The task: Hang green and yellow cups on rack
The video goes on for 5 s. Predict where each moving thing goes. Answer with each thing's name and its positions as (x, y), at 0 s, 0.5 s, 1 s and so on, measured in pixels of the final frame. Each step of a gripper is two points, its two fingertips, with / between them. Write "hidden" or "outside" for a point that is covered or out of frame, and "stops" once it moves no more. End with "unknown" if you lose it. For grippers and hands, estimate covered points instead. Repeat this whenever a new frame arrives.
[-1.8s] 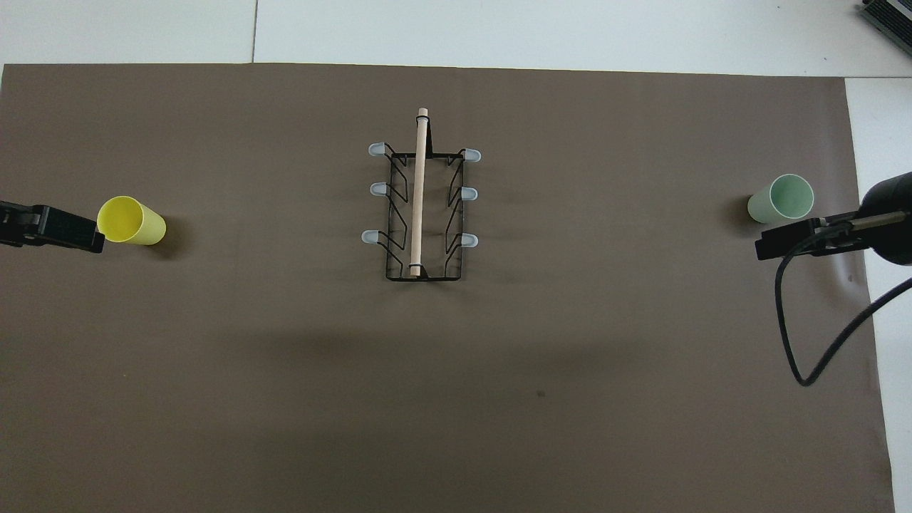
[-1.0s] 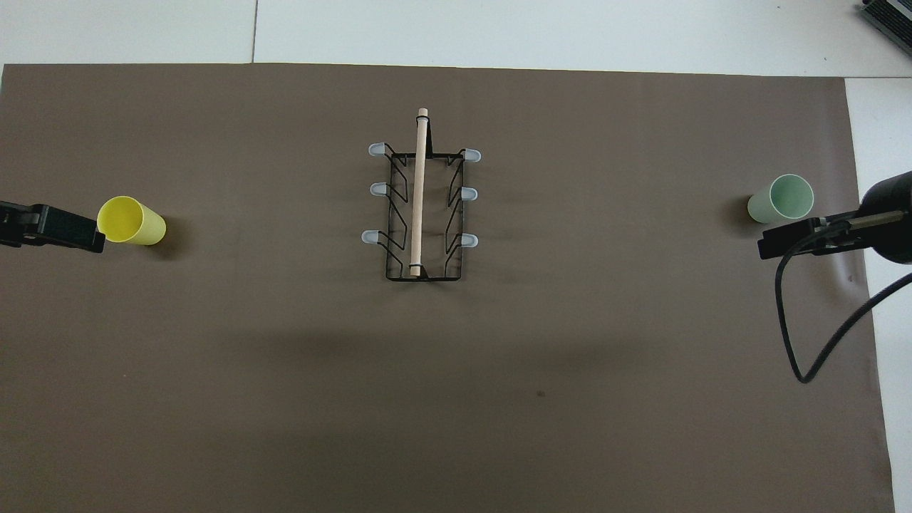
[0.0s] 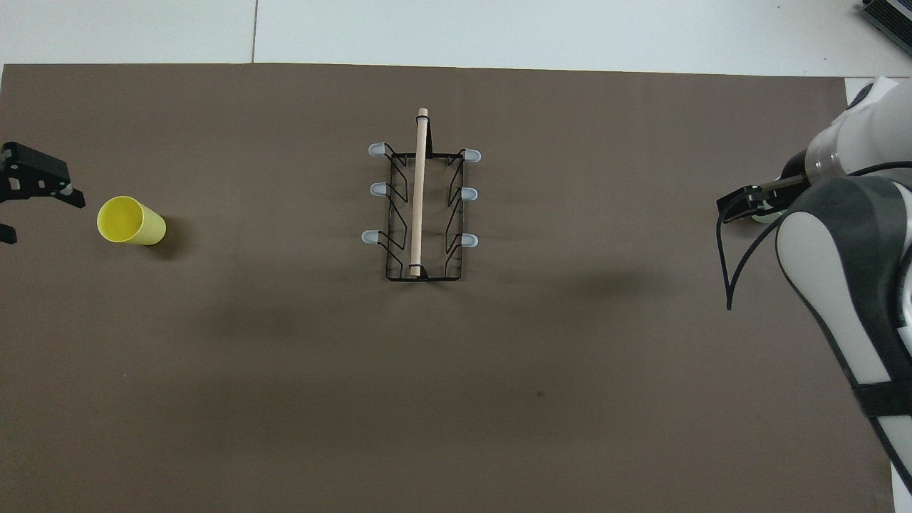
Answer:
yellow cup: (131, 221) (131, 221) (131, 221) (131, 221) (131, 221) (131, 221) (132, 221) (135, 221) (140, 218) (127, 192) (81, 145)
robot's left gripper: (74, 200)/(9, 231) (62, 172)/(20, 227) (61, 157)/(39, 215) (70, 155)/(63, 208) (99, 191)/(99, 241) (111, 202)/(123, 248) (129, 201)/(147, 245) (139, 203)/(154, 239) (149, 196)/(162, 230) (117, 151)/(134, 190) (83, 114)/(99, 160)
robot's right gripper: (794, 203)/(728, 215) (793, 199)/(741, 240) (797, 176)/(798, 237) (753, 162)/(778, 214) (722, 175)/(749, 220) (734, 188)/(757, 233) (748, 192)/(771, 235) (756, 185)/(782, 227) (768, 182)/(795, 223) (770, 184)/(796, 224) (775, 187)/(794, 216)

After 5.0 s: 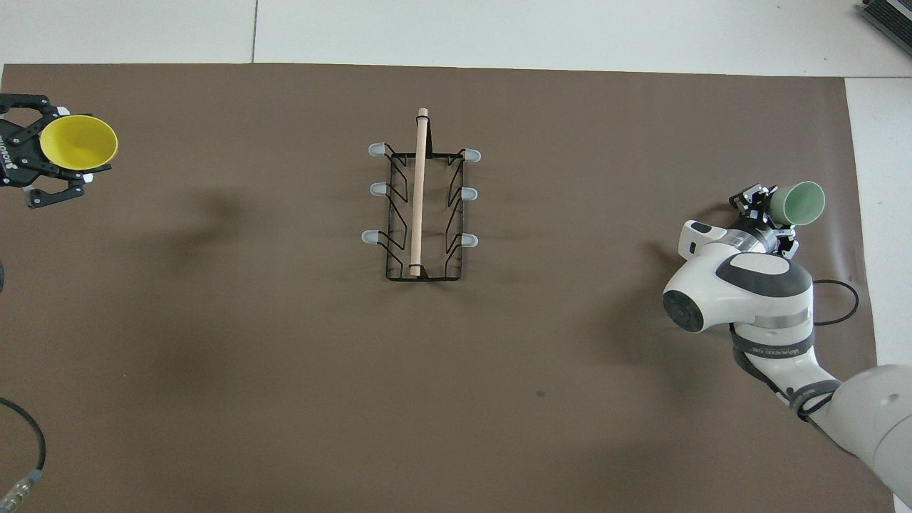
yellow cup: (78, 143) (97, 143) (164, 153) (224, 148) (276, 170) (327, 188) (353, 195) (362, 200) (369, 225) (370, 248) (369, 248)
pale green cup: (795, 205) (795, 204) (803, 201) (795, 210) (769, 216) (759, 209) (764, 205) (728, 202) (632, 193) (530, 211) (502, 222)
robot's left gripper: (82, 114)/(98, 160) (126, 109)/(124, 159) (181, 115)/(157, 157) (244, 124)/(208, 147) (305, 155)/(269, 171) (346, 174)/(314, 188) (371, 178)/(340, 190) (378, 183)/(347, 194) (385, 198)/(353, 209) (388, 227)/(353, 237) (385, 224)/(350, 236)
robot's right gripper: (775, 187)/(794, 216) (770, 187)/(788, 216) (783, 183)/(793, 216) (774, 193)/(779, 230) (760, 203)/(754, 242) (740, 193)/(727, 231) (756, 181)/(744, 223) (727, 175)/(713, 219) (639, 163)/(620, 207) (520, 186)/(493, 225) (501, 199)/(474, 234)

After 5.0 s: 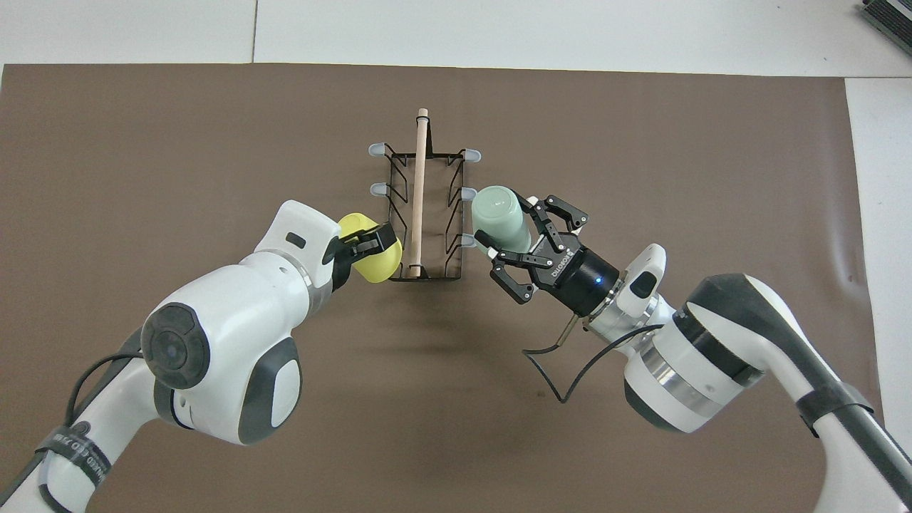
pale green cup: (502, 222) (466, 239) (460, 248) stops
robot's left gripper: (385, 224)/(349, 236) (391, 224)/(343, 241) (366, 210)/(312, 225) (261, 208)/(203, 214) (157, 201)/(84, 194) (108, 222)/(30, 211) (110, 236)/(33, 225) (112, 242)/(35, 232) stops
robot's right gripper: (499, 199)/(472, 235) (469, 214)/(444, 249) (465, 225)/(442, 258) (465, 232)/(444, 264) (475, 232)/(445, 276) (480, 240)/(451, 282) (504, 240)/(477, 282) (557, 230)/(535, 275) (614, 207)/(596, 257) (647, 185)/(633, 238) (681, 168)/(668, 223)

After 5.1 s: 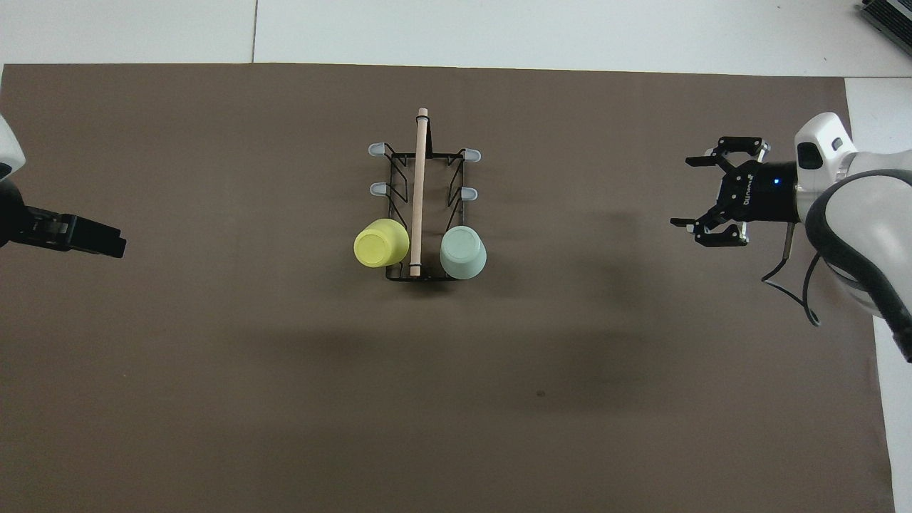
robot's right gripper: (689, 165)/(675, 220) (728, 170)/(711, 225) (759, 204)/(729, 251) (784, 223)/(740, 260) (830, 218)/(774, 245) (838, 214)/(771, 230) (830, 223)/(760, 233) (853, 237)/(779, 243) (864, 237)/(790, 240) (849, 235)/(777, 239) (848, 232)/(775, 234)

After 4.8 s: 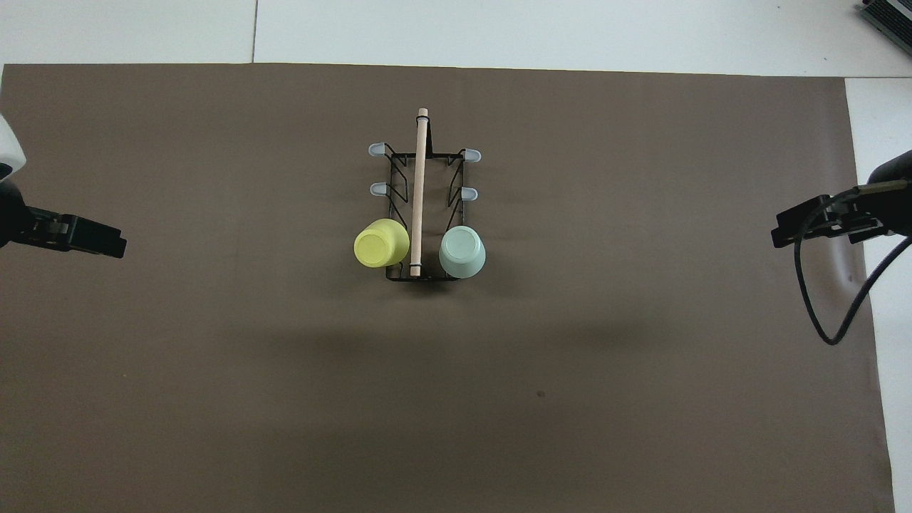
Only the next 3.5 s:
robot's right gripper: (854, 233)/(782, 236) (847, 232)/(773, 234) (845, 232)/(771, 234) (831, 229)/(760, 231) (834, 211)/(761, 213) (840, 230)/(765, 233) (841, 260)/(765, 264) (840, 258)/(765, 262)

